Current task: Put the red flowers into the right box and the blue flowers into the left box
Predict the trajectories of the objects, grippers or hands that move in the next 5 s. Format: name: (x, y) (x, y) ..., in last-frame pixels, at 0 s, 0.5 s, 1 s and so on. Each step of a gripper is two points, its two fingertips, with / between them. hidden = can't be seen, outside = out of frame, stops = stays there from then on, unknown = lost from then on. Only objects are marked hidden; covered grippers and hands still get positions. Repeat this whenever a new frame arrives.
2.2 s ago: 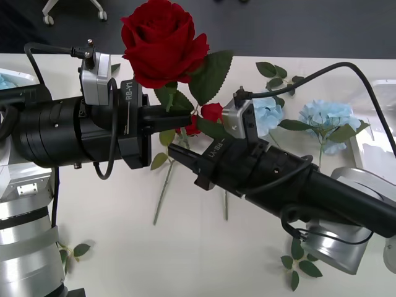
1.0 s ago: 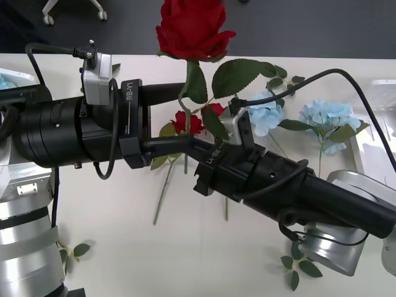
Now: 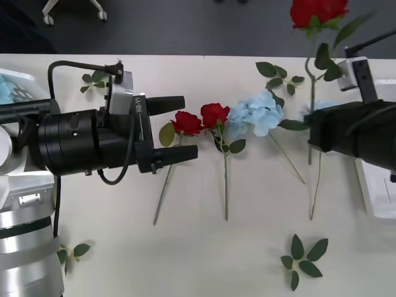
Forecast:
red rose: (321, 61) hidden hidden hidden hidden hidden (379, 131) stops
red rose: (175, 152) (175, 152) (175, 152) (175, 152) (175, 152) (175, 152) (175, 152) (176, 154) (178, 140) (177, 116) (176, 94)
robot's left gripper: (195, 148)/(184, 104) (173, 146)/(154, 111) (141, 138)/(113, 128) (147, 152)/(113, 147) (166, 159)/(132, 157) (182, 156)/(150, 154) (187, 158)/(157, 157) (178, 161)/(171, 161) (177, 156)/(177, 156) (176, 130)/(175, 130) (172, 115)/(172, 115)
robot's right gripper: (307, 118)/(307, 118) outside outside outside outside outside (373, 137)/outside (307, 144)/(334, 136) (294, 140)/(319, 128) (284, 147)/(309, 134) (273, 140)/(297, 125)

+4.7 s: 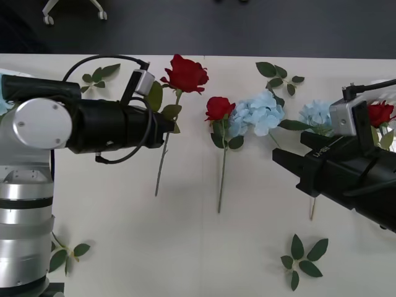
red rose: (176, 105) (176, 86) (172, 78) (169, 78) (168, 78) (168, 79) (167, 79) (166, 80) (186, 72) (251, 64) hidden
robot's left gripper: (172, 124)/(171, 124) (177, 111)/(177, 111) (171, 112)/(171, 112) (180, 117)/(180, 116) (180, 117)/(180, 116) (180, 117)/(180, 116) (180, 117)/(180, 116) (180, 119)/(180, 114) (183, 138)/(177, 98) (181, 144)/(175, 105) (144, 152)/(135, 115)
robot's right gripper: (276, 150)/(300, 136) (269, 127)/(294, 111) (231, 146)/(254, 127) (203, 160)/(225, 143) (180, 154)/(202, 137) (174, 153)/(196, 136) (173, 147)/(180, 141) (176, 145)/(177, 144) (179, 143)/(180, 143) (230, 136)/(231, 136) (319, 117)/(320, 117)

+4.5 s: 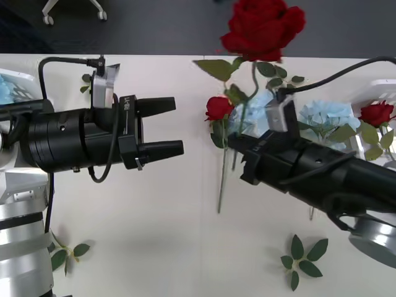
red rose: (251, 64) hidden hidden hidden hidden hidden (394, 123) stops
robot's left gripper: (181, 144)/(175, 105) (144, 152)/(135, 115) (106, 154)/(95, 118) (60, 167)/(50, 130) (32, 167)/(27, 130) (16, 155)/(14, 118) stops
robot's right gripper: (230, 136)/(231, 136) (319, 117)/(320, 117) outside outside outside outside outside outside (387, 144)/outside (328, 159)/(347, 161) (332, 161)/(350, 164)

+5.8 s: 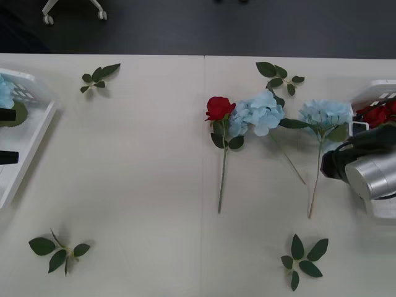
blue hydrangea: (324, 136) (324, 136) (324, 136) (324, 136) (326, 136) (333, 120) (315, 91) (258, 76) (195, 58) (133, 40) (73, 59)
robot's left gripper: (16, 155)/(14, 118) (16, 155)/(14, 118) (16, 155)/(14, 118) (16, 155)/(14, 118) (16, 155)/(14, 118) (16, 155)/(14, 118) (16, 155)/(14, 118) (16, 155)/(14, 118) (18, 157)/(17, 120) (30, 158)/(35, 122) (62, 166)/(69, 130)
robot's right gripper: (330, 165)/(348, 168) (319, 164)/(356, 168) (316, 163)/(351, 167) (310, 167)/(344, 170) (321, 168)/(327, 169) (322, 155)/(322, 155) (308, 130)/(308, 130) (245, 108)/(245, 108) (198, 72)/(198, 72) (142, 90)/(142, 90) (94, 112)/(94, 111)

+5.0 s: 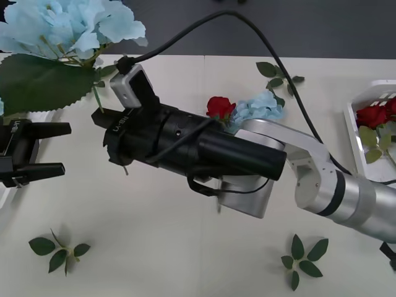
blue hydrangea: (73, 59) (56, 61) (55, 62) (54, 62) (55, 61) (25, 53) (1, 65) hidden hidden hidden hidden
robot's left gripper: (62, 166)/(69, 130) (92, 176)/(97, 142) (121, 167)/(122, 141) (123, 154)/(123, 154) (123, 153)/(123, 153) (96, 141)/(96, 141) (36, 148)/(36, 148) outside outside outside outside
robot's right gripper: (94, 112)/(94, 111) (82, 112)/(82, 112) (81, 114)/(82, 114) (81, 114)/(82, 114) (70, 125)/(92, 103) (63, 132)/(98, 97) (79, 133)/(113, 101) (167, 112)/(199, 94) (231, 126)/(266, 115) (268, 145)/(304, 137) (278, 145)/(311, 140)

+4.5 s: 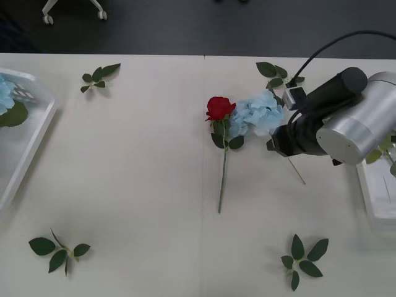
blue hydrangea: (262, 124) (262, 124) (262, 124) (262, 124) (260, 125) (266, 116) (284, 77) (262, 49) (228, 35) (168, 53) (110, 73)
robot's left gripper: outside outside outside (1, 127)/outside (29, 150)/(16, 134) (39, 166)/(36, 132) (46, 170)/(45, 136) (47, 171)/(46, 136) (51, 170)/(50, 136) (77, 174)/(77, 141) (107, 175)/(108, 142)
robot's right gripper: (271, 145)/(306, 138) (277, 146)/(310, 141) (273, 146)/(303, 136) (266, 156)/(292, 141) (262, 151)/(268, 147) (277, 142)/(277, 142) (304, 104)/(304, 104) (274, 58)/(274, 58) (209, 81)/(209, 81) (161, 94)/(161, 94) (123, 119)/(123, 119)

